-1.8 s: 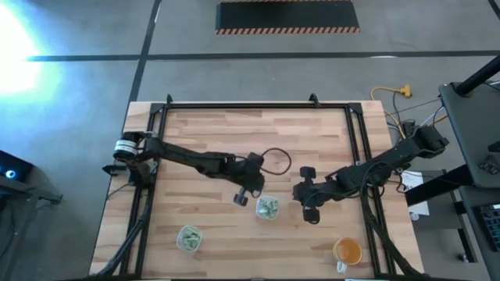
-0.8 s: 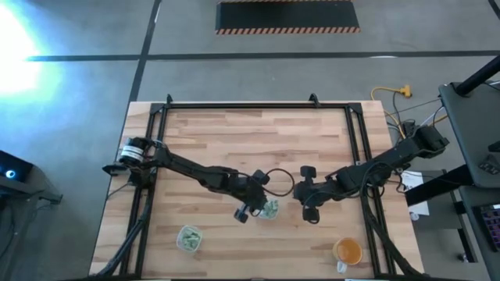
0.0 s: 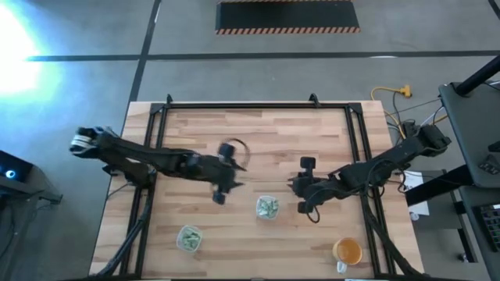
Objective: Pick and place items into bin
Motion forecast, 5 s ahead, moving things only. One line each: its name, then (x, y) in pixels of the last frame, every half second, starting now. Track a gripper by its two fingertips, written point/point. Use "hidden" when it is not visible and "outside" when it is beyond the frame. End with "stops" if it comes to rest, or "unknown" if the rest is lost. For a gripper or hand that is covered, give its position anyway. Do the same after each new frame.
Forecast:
robot's left gripper: (247, 171)/(245, 182) (214, 152)/(215, 163) (201, 147)/(204, 158) (197, 150)/(199, 160) (195, 152)/(197, 162) (195, 152)/(197, 162) (195, 153)/(197, 162) (195, 153)/(197, 163) (195, 154)/(197, 164) (196, 155)/(198, 165) (198, 170)/(196, 181)
robot's right gripper: (288, 183)/(289, 181) (284, 178)/(283, 176) (292, 162)/(292, 160) (296, 165)/(296, 163) (300, 167)/(300, 165) (307, 162)/(307, 160) (315, 163)/(315, 161) (318, 164)/(318, 162) (318, 164)/(318, 162) (315, 167)/(315, 165) (315, 168)/(315, 166)

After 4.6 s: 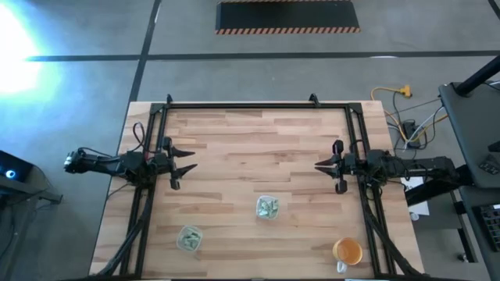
robot's left gripper: (196, 155)/(198, 165) (198, 171)/(196, 182) (199, 169)/(197, 179) (200, 170)/(199, 180) stops

